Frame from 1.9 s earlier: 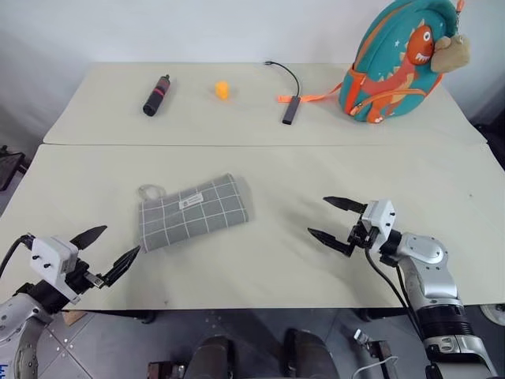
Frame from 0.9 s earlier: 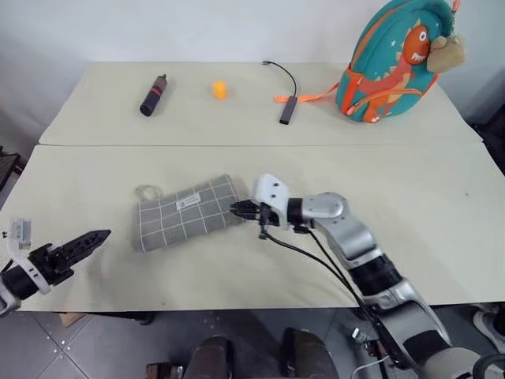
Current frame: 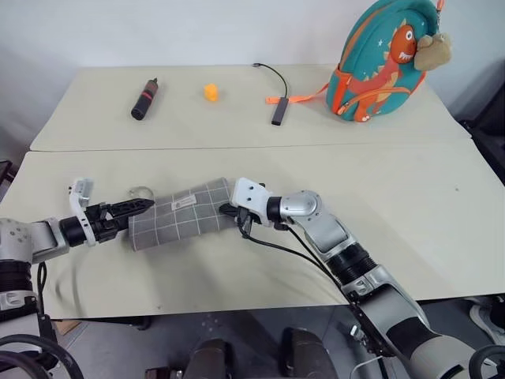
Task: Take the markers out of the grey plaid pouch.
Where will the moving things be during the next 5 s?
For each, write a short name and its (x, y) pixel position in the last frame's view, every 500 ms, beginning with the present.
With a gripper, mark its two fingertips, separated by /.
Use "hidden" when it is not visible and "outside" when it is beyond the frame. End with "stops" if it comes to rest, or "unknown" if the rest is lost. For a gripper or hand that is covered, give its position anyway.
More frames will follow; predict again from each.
grey plaid pouch: (182, 214) (182, 213) (183, 221) (190, 209) (226, 195) (275, 213) (287, 218) (285, 218) (286, 219) (290, 213) (294, 207)
left gripper: (155, 202)/(148, 210) (163, 204)/(155, 209) (170, 227)/(164, 231) (180, 225)/(175, 229) (211, 214)/(209, 216) (247, 220)/(251, 221) (257, 225)/(262, 226) (255, 227)/(260, 229) (255, 226)/(260, 228) (258, 220)/(263, 221) (260, 213)/(265, 215)
right gripper: (219, 208)/(221, 212) (223, 209)/(224, 213) (229, 212)/(231, 215) (258, 212)/(257, 220) (337, 187)/(331, 212) (329, 167)/(328, 181) (258, 199)/(255, 206) (246, 203)/(244, 207) (253, 199)/(247, 208) (241, 194)/(233, 205) (230, 189)/(219, 202)

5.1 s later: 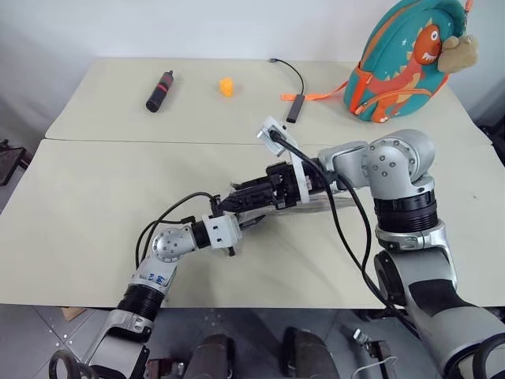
grey plaid pouch: (294, 207) (294, 207) (288, 201) (286, 196) (283, 192) (281, 194) (290, 213) (279, 212) (268, 209) (282, 213) (309, 219)
left gripper: (260, 213)/(266, 215) (260, 214)/(264, 216) (257, 210)/(262, 211) (256, 209)/(260, 210) (254, 207)/(259, 209) (255, 210)/(259, 212) (263, 227)/(267, 229) (254, 227)/(259, 228) (243, 227)/(248, 229) (253, 228)/(258, 229) (273, 229)/(278, 231)
right gripper: (230, 190)/(219, 206) (223, 187)/(220, 190) (243, 141)/(241, 144) (256, 146)/(254, 149) (269, 151)/(267, 154) (282, 156)/(280, 159) (260, 150)/(258, 152) (299, 148)/(297, 150) (347, 148)/(345, 151) (380, 159)/(375, 165) (443, 183)/(432, 196)

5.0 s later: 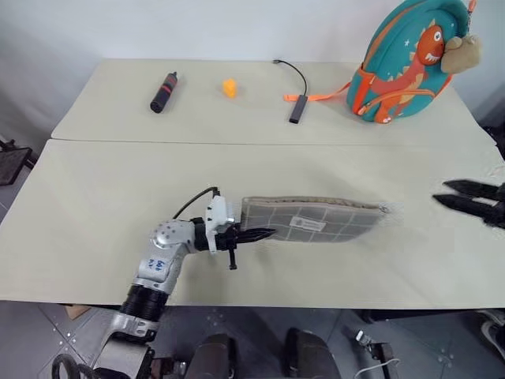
grey plaid pouch: (309, 219) (326, 226) (322, 226) (320, 228) (318, 228) (312, 227) (309, 227) (309, 227) (312, 224) (312, 222) (308, 220)
red and black marker: hidden hidden hidden hidden hidden hidden hidden hidden (306, 223) (342, 170) (417, 220)
left gripper: (273, 229)/(278, 231) (284, 235)/(289, 236) (283, 235)/(288, 237) (282, 235)/(287, 236) (282, 233)/(287, 235) (282, 232)/(287, 235) (281, 233)/(286, 234) (280, 234)/(285, 236) (280, 234)/(285, 236) (278, 234)/(282, 235) (275, 232)/(279, 234)
right gripper: (443, 183)/(432, 196) (354, 174)/(353, 177) (314, 201)/(313, 204) (306, 218)/(305, 222) (291, 226)/(292, 232) (283, 228)/(286, 236) (281, 228)/(283, 235) (282, 226)/(283, 233) (280, 219)/(282, 226) (315, 148)/(316, 158) (393, 203)/(388, 209)

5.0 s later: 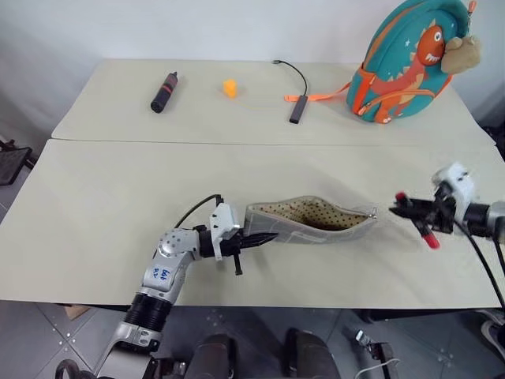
grey plaid pouch: (308, 220) (313, 219) (318, 217) (319, 217) (314, 223) (305, 222) stops
red and black marker: (417, 220) (420, 225) (423, 231) (425, 234) hidden hidden hidden hidden hidden (424, 237) (419, 233)
green highlighter: hidden hidden hidden hidden hidden hidden hidden hidden (332, 223) (395, 215) (400, 246)
left gripper: (275, 232)/(279, 234) (278, 229)/(282, 230) (281, 225)/(285, 227) (282, 224)/(287, 226) (279, 229)/(284, 232) (275, 229)/(280, 232) (271, 229)/(276, 232) stops
right gripper: (393, 203)/(388, 209) (369, 204)/(365, 210) (344, 205)/(343, 210) (316, 211)/(316, 215) (294, 222)/(295, 227) (281, 222)/(283, 230) (278, 217)/(282, 230) (288, 220)/(290, 229) (319, 215)/(319, 221) (381, 196)/(379, 202) (377, 227)/(376, 233)

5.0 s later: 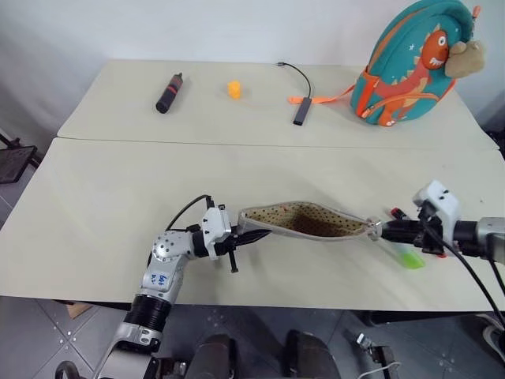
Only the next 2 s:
grey plaid pouch: (304, 221) (211, 198) (136, 217) (121, 215) (122, 216)
red and black marker: (419, 233) (414, 231) hidden (405, 227) (407, 228)
green highlighter: (400, 246) (383, 249) (380, 251) (373, 249) (376, 249)
left gripper: (267, 229)/(272, 231) (195, 217)/(200, 218) (129, 236)/(134, 234) (85, 244)/(93, 242) (111, 232)/(127, 267)
right gripper: (377, 227)/(376, 233) (376, 167)/(361, 199) (341, 207)/(334, 248) (338, 207)/(331, 245) (347, 212)/(342, 252)

